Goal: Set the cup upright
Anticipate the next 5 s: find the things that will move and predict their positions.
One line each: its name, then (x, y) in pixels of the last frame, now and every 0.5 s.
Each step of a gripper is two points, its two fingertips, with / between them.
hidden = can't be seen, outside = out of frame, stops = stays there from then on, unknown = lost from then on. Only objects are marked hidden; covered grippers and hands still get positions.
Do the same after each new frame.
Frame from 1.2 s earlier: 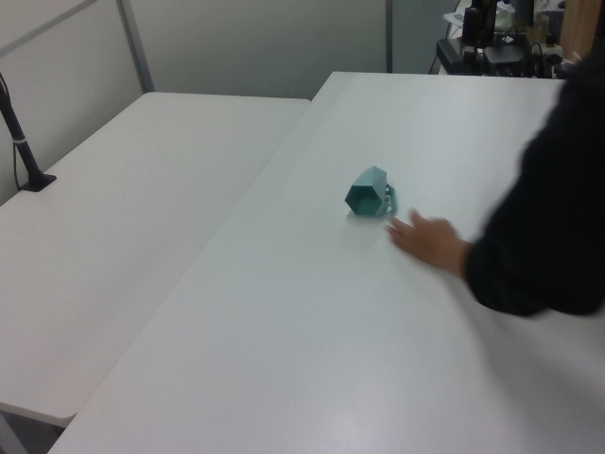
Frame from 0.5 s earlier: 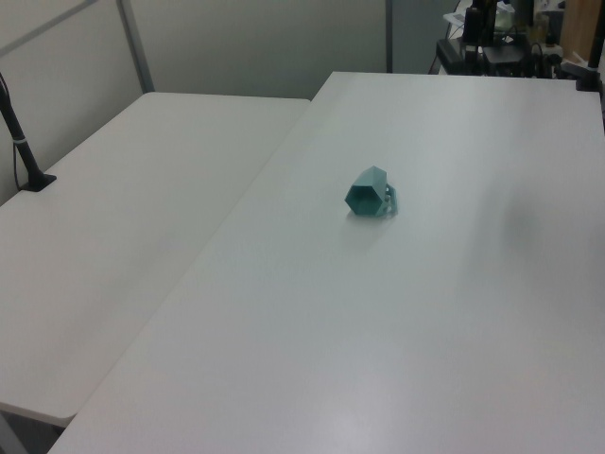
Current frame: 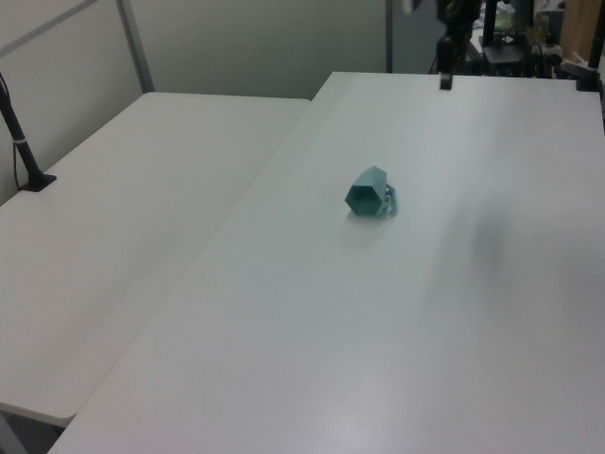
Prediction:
teal hexagonal cup: (371, 192) (371, 192) (371, 192) hidden hidden hidden hidden hidden (395, 156) (431, 149) (457, 165)
robot gripper: (445, 89)/(443, 72) (391, 150)/(384, 143) (370, 203)/(373, 170) (370, 204)/(372, 167) (366, 198)/(369, 166) (366, 194)/(368, 172) (365, 189)/(366, 182) (370, 174)/(370, 167) (393, 150)/(394, 144) (435, 135)/(437, 130) (462, 146)/(466, 143)

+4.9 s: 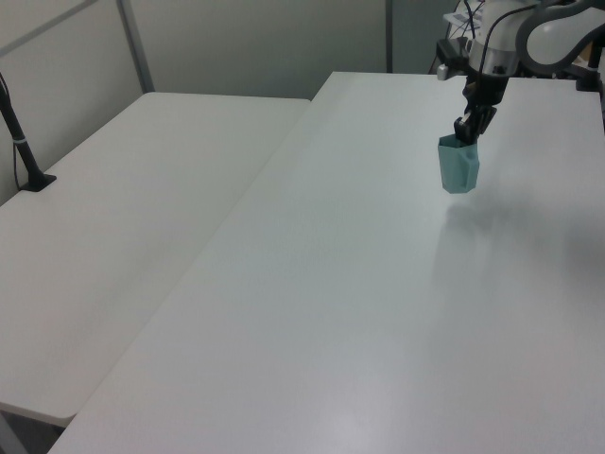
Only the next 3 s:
teal hexagonal cup: (458, 164) (448, 180) (447, 188) stops
robot gripper: (463, 145)/(467, 141) (453, 161)/(457, 156) (449, 172)/(456, 166) (444, 167)/(464, 154) (444, 112)/(468, 100) (460, 55)/(483, 47) (467, 46)/(486, 43)

